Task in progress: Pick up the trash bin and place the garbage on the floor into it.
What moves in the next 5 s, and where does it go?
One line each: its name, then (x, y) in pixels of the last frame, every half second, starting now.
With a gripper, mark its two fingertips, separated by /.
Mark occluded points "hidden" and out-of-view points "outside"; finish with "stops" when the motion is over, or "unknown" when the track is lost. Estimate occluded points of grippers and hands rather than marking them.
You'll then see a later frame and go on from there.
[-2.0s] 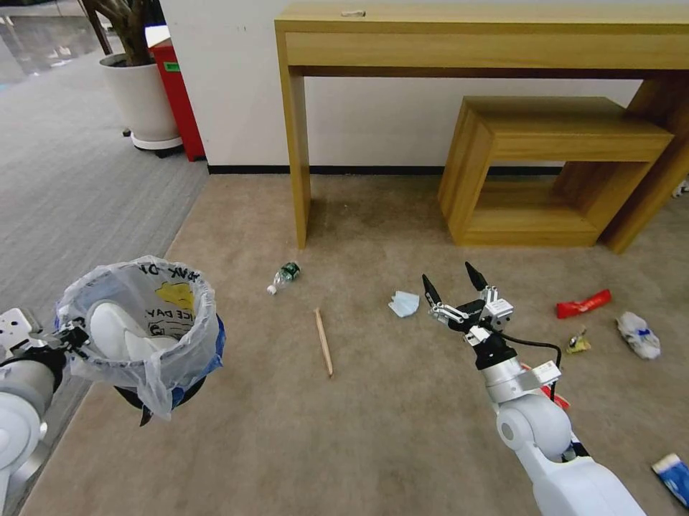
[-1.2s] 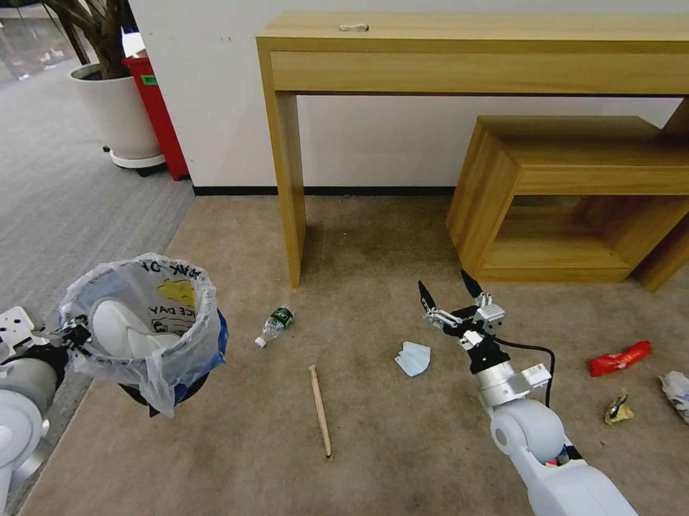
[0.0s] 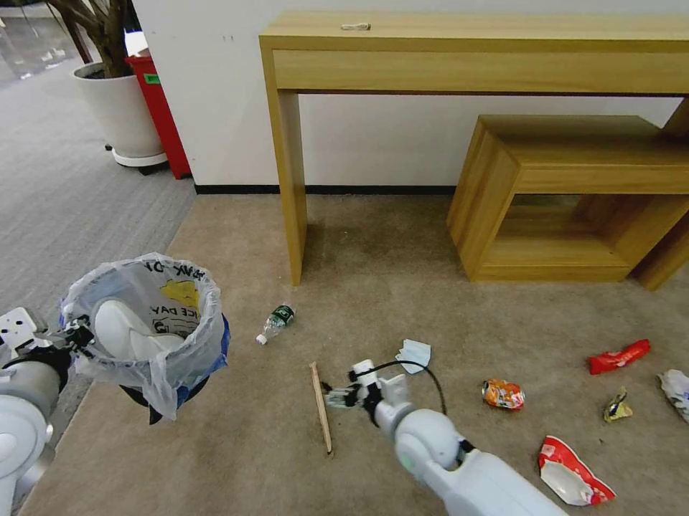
trash bin with plastic liner: (146, 332) (149, 333) (150, 333) (151, 332) (152, 331) (154, 331) (154, 331) (157, 333) (177, 339) (199, 346) (233, 362)
wooden stick: (322, 409) (322, 409) (322, 409) (322, 409) (322, 409) (322, 409) (321, 409) (325, 409) (324, 368) (323, 322) (319, 281)
robot's left gripper: (85, 319)/(86, 318) (88, 319)/(90, 318) (88, 317)/(89, 316) (90, 317)/(92, 316) (91, 317)/(92, 316) (93, 317)/(94, 316) (91, 317)/(93, 316) (95, 317)/(97, 316) (97, 316)/(99, 316) (111, 318)/(112, 318) (187, 338)/(188, 338)
robot's right gripper: (356, 368)/(320, 384) (328, 387)/(292, 398) (342, 389)/(307, 400) (347, 392)/(313, 402) (345, 397)/(314, 407) (347, 401)/(317, 411) (340, 408)/(316, 417) (334, 413)/(322, 418) (327, 413)/(326, 414) (327, 375)/(326, 375) (326, 296)/(326, 296)

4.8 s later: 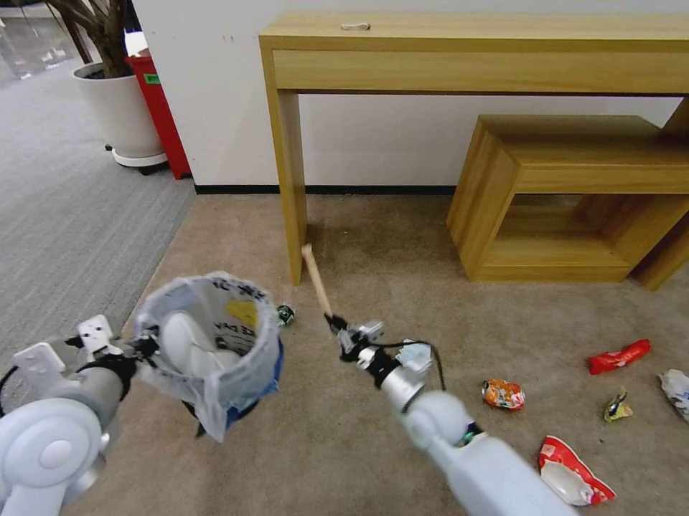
trash bin with plastic liner: (211, 349) (256, 375) (286, 390) (295, 397) (299, 406) (276, 388) (253, 369) (194, 347) (150, 339) stops
wooden stick: (323, 297) (310, 274) (281, 294) (273, 302) (280, 299) (266, 319) (251, 339) (194, 326) (148, 321) stops
plastic bottle with green label: (277, 322) hidden hidden (277, 322) (277, 322) hidden hidden (277, 322) (276, 325) (269, 360) (265, 384)
light blue face mask: (413, 356) hidden (413, 356) (413, 356) (413, 356) (413, 356) (413, 356) (413, 356) (413, 358) (420, 400) (425, 428)
robot's left gripper: (156, 329)/(157, 329) (211, 347)/(213, 346) (237, 358)/(238, 358) (248, 361)/(249, 361) (249, 367)/(250, 367) (243, 357)/(245, 357) (205, 337)/(206, 337) (133, 322)/(134, 321) (81, 321)/(83, 320) stops
robot's right gripper: (327, 316)/(326, 317) (315, 298)/(315, 298) (288, 318)/(287, 319) (281, 329)/(281, 329) (289, 319)/(288, 323) (304, 313)/(293, 343) (328, 288)/(305, 328) (405, 258)/(367, 276) (421, 258)/(382, 272) (418, 263)/(379, 277) (412, 276)/(373, 288)

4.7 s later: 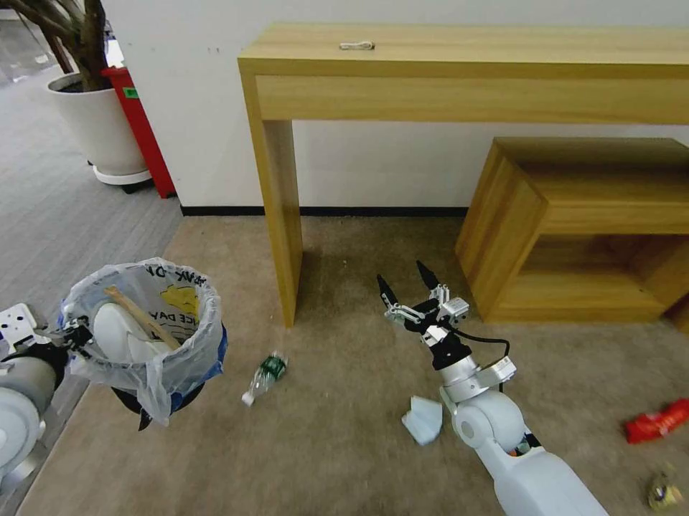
trash bin with plastic liner: (145, 338) (145, 339) (145, 340) (143, 341) (142, 341) (145, 343) (148, 345) (151, 348) (153, 350) (156, 353) (161, 351)
wooden stick: (144, 318) (143, 320) (143, 322) (141, 323) (139, 324) (143, 326) (147, 328) (151, 330) (153, 333) (156, 334) (161, 333)
plastic bottle with green label: (266, 377) (264, 388) (263, 400) (262, 406) stops
light blue face mask: (423, 420) (426, 434) (428, 447) (430, 455) stops
robot's left gripper: (84, 320)/(86, 320) (87, 321)/(89, 321) (85, 323)/(87, 323) (78, 324)/(79, 323) (77, 326)/(78, 325) (84, 329)/(86, 328) (92, 328)/(93, 327) (90, 331)/(92, 330) (101, 335)/(103, 334) (97, 335)/(99, 334) (106, 333)/(107, 332)
robot's right gripper: (418, 265)/(379, 279) (407, 289)/(368, 296) (384, 342)/(346, 340) (337, 383)/(299, 380) (306, 398)/(268, 395) (310, 397)/(273, 395) (317, 402)/(283, 402) (301, 404)/(265, 408) (304, 402)/(269, 407) (313, 359)/(278, 361) (323, 360)/(289, 362)

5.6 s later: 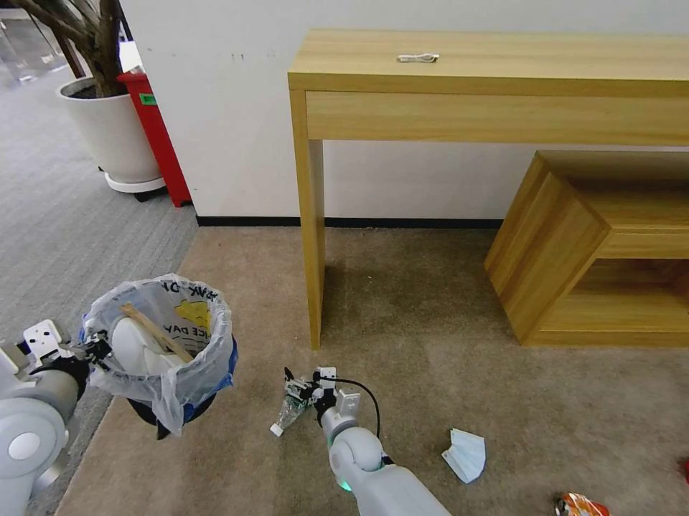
trash bin with plastic liner: (162, 352) (159, 352) (160, 352) (159, 350) (161, 350) (163, 350) (187, 358) (225, 372) (250, 362) (247, 387) (246, 387)
wooden stick: (159, 333) (157, 333) (159, 332) (158, 332) (160, 332) (162, 332) (186, 340) (224, 353) (247, 344) (254, 363) (256, 361)
plastic bottle with green label: (295, 405) (293, 406) (292, 407) (292, 409) (289, 403) (286, 397) (289, 356) (296, 292) (276, 278) (266, 289) (262, 302)
robot's left gripper: (104, 334)/(105, 333) (101, 334)/(102, 333) (102, 333)/(103, 332) (101, 333)/(102, 333) (104, 333)/(105, 333) (104, 333)/(106, 332) (129, 334)/(131, 334) (172, 346)/(173, 345) (193, 356)/(194, 355) stops
robot's right gripper: (321, 368)/(287, 369) (326, 392)/(291, 392) (320, 406)/(286, 407) (308, 410)/(275, 414) (300, 407)/(285, 409) (292, 400)/(291, 400) (297, 362)/(297, 362) (304, 301)/(304, 301) (290, 289)/(290, 289) (281, 301)/(281, 301) (277, 311)/(277, 311)

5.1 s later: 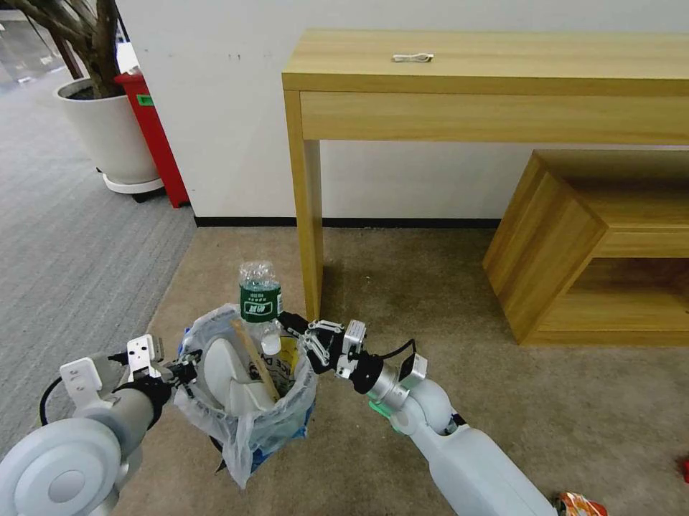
trash bin with plastic liner: (245, 387) (253, 383) (249, 380) (230, 373) (225, 369) (227, 368) (230, 369) (232, 369) (233, 367) (230, 366) (226, 365)
wooden stick: (256, 360) (265, 359) (257, 350) (233, 345) (227, 342) (229, 341) (232, 341) (234, 340) (234, 338) (231, 337) (227, 336)
plastic bottle with green label: (262, 304) (248, 336) (251, 369) (254, 362) (254, 355) (256, 354) (259, 355) (261, 355) (261, 353) (258, 352) (254, 351)
light blue face mask: hidden hidden (463, 455) (463, 455) (463, 455) (461, 453) (445, 445) (405, 430) (358, 421) (342, 419) (342, 419)
robot's left gripper: (200, 354)/(202, 354) (207, 351)/(208, 350) (202, 347)/(203, 347) (181, 345)/(182, 344) (175, 341)/(176, 341) (179, 340)/(180, 339) (182, 340)/(183, 339) (183, 339)/(184, 338) (184, 339)/(185, 338) (181, 338)/(182, 337) (176, 337)/(178, 337)
robot's right gripper: (276, 317)/(276, 317) (283, 315)/(270, 335) (305, 306)/(280, 351) (375, 256)/(339, 286) (493, 238)/(445, 252) (506, 252)/(457, 262) (507, 253)/(458, 263) (506, 253)/(457, 263) (504, 255)/(455, 265) (479, 278)/(433, 283) (394, 345)/(356, 352)

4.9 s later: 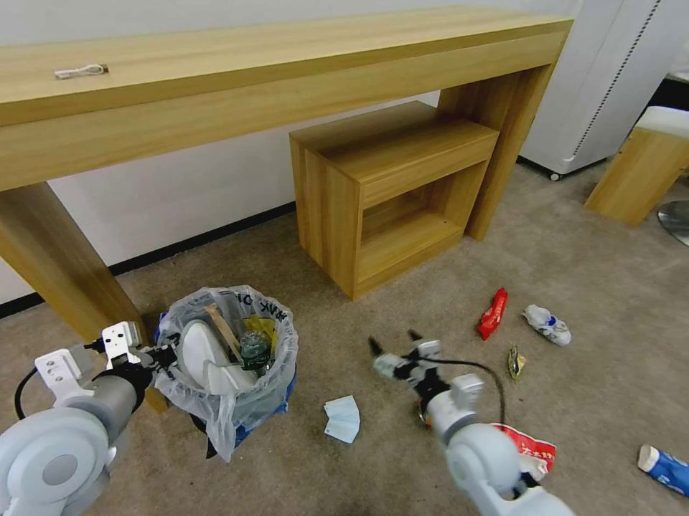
robot's right gripper: (408, 334)/(369, 341) (370, 368)/(334, 374) (373, 396)/(337, 400) (371, 410)/(335, 415) (367, 418)/(335, 423) (355, 426)/(342, 429) (351, 429)/(351, 429) (356, 412)/(338, 421) (363, 414)/(334, 440) (358, 416)/(332, 444) (355, 420)/(343, 433)

